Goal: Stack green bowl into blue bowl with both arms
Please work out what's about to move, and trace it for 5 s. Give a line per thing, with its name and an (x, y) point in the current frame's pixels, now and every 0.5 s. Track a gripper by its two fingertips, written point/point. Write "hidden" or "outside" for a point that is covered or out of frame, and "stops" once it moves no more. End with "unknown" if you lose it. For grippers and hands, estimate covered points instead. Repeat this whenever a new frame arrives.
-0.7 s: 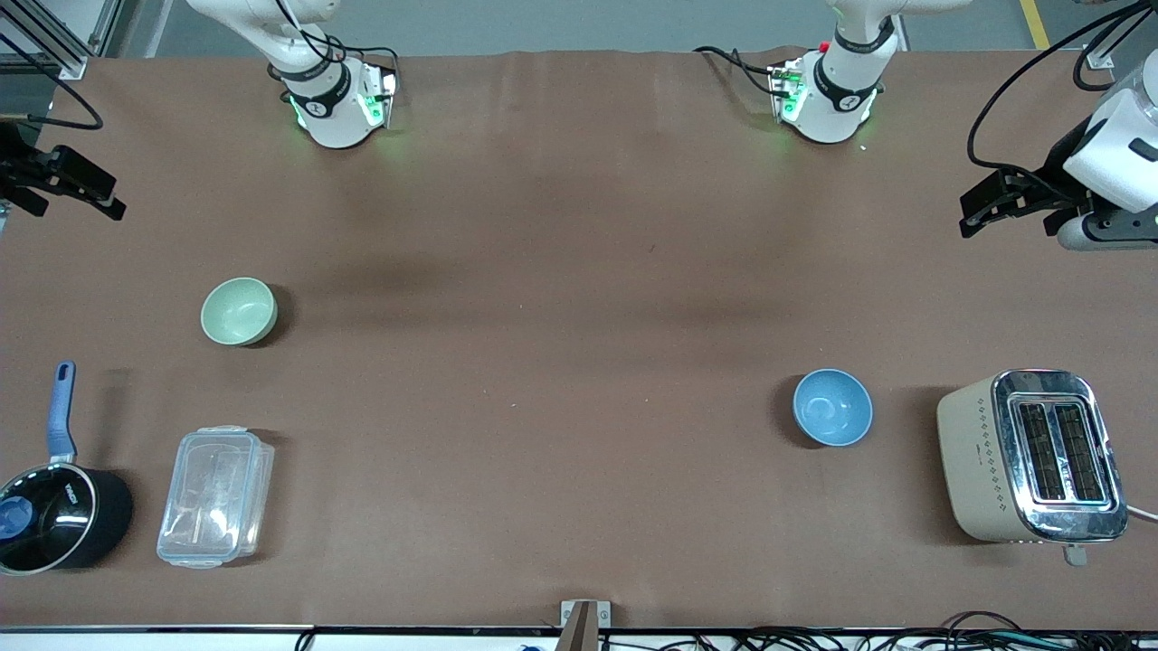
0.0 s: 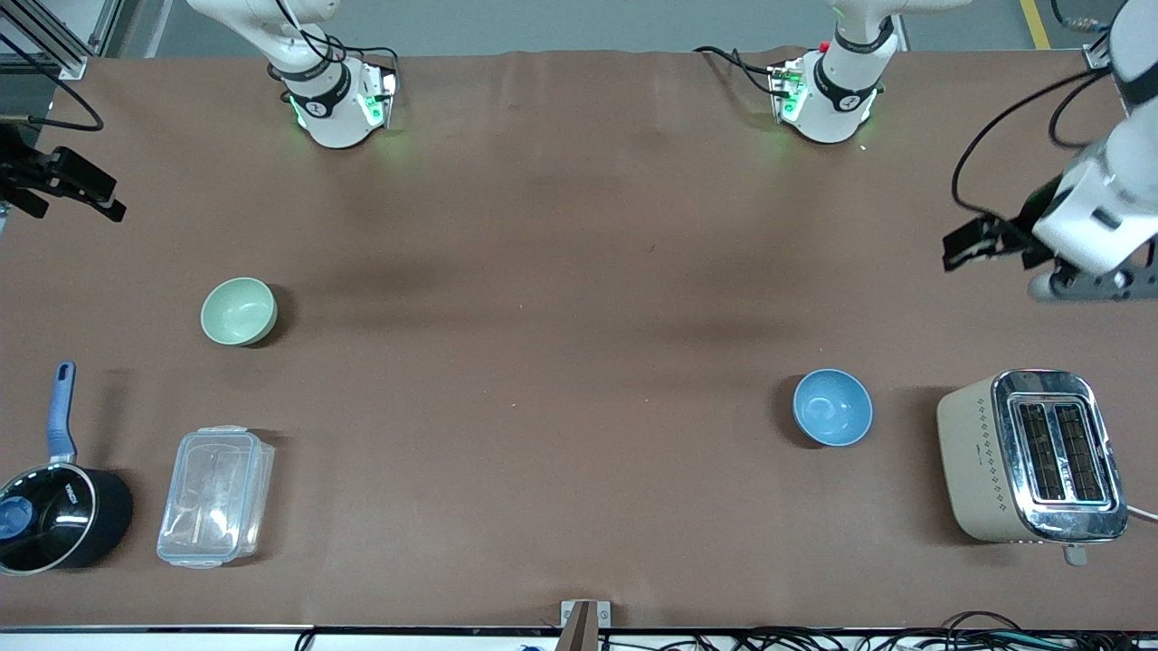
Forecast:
green bowl: (239, 311) (239, 311) (239, 311) (239, 311) (239, 311) (240, 309) (241, 307) (254, 293) (321, 286) (442, 289) (531, 296)
blue bowl: (832, 407) (832, 407) (832, 407) (832, 407) (821, 409) (740, 388) (636, 358) (571, 334) (552, 325) stops
robot's left gripper: (948, 265)/(1021, 263) (898, 362)/(957, 359) (868, 391)/(919, 388) (854, 398)/(890, 396) (856, 409)/(859, 409) (788, 397)/(790, 397) (667, 353)/(670, 352) (595, 323)/(597, 322) (575, 317)/(586, 313) (605, 374)/(646, 358) (783, 385)/(838, 360)
robot's right gripper: (48, 212)/(120, 215) (49, 212)/(121, 216) (111, 249)/(171, 253) (183, 269)/(233, 273) (172, 288)/(217, 291) (198, 295)/(236, 298) (216, 300)/(223, 300) (212, 295)/(214, 295) (276, 292)/(278, 291) (410, 283)/(413, 283) (504, 294)/(507, 294)

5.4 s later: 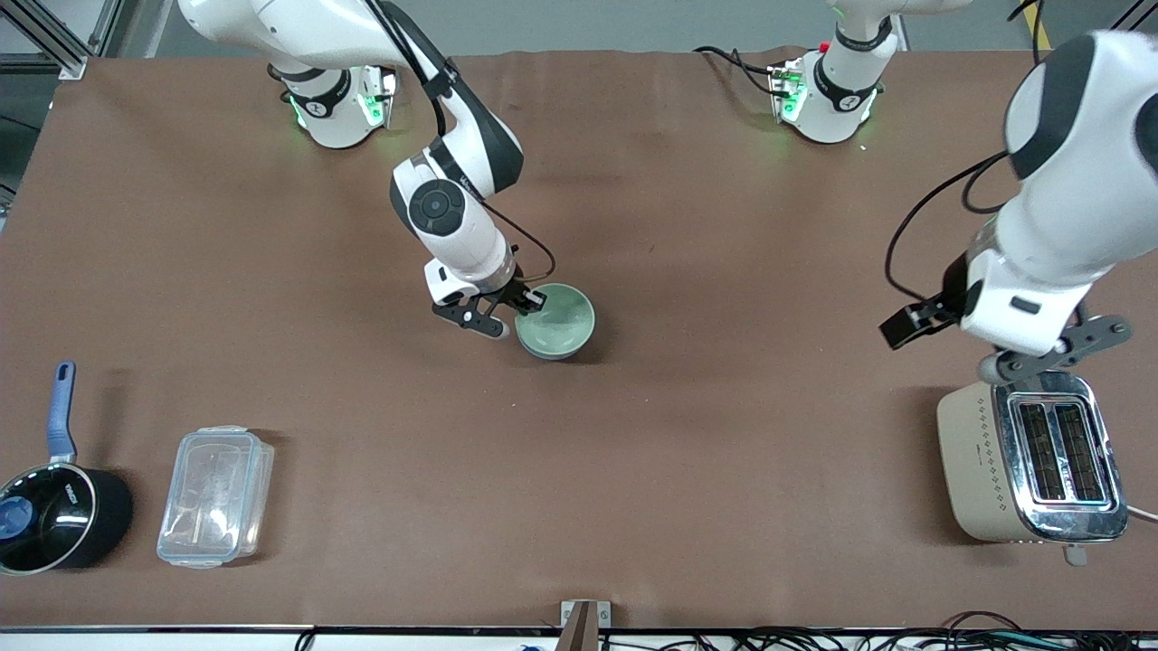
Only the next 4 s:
robot's left gripper: (892, 344)/(957, 319) (958, 296)/(1038, 289) (967, 280)/(1046, 275) (994, 250)/(1072, 242) (986, 213)/(1063, 206) stops
robot's right gripper: (524, 309)/(526, 310) (519, 304)/(522, 305) (518, 302)/(528, 306) (523, 305)/(524, 306) (515, 303)/(528, 309) (479, 305)/(520, 325) (269, 327)/(324, 337) (74, 266)/(139, 268) (28, 211)/(103, 211)

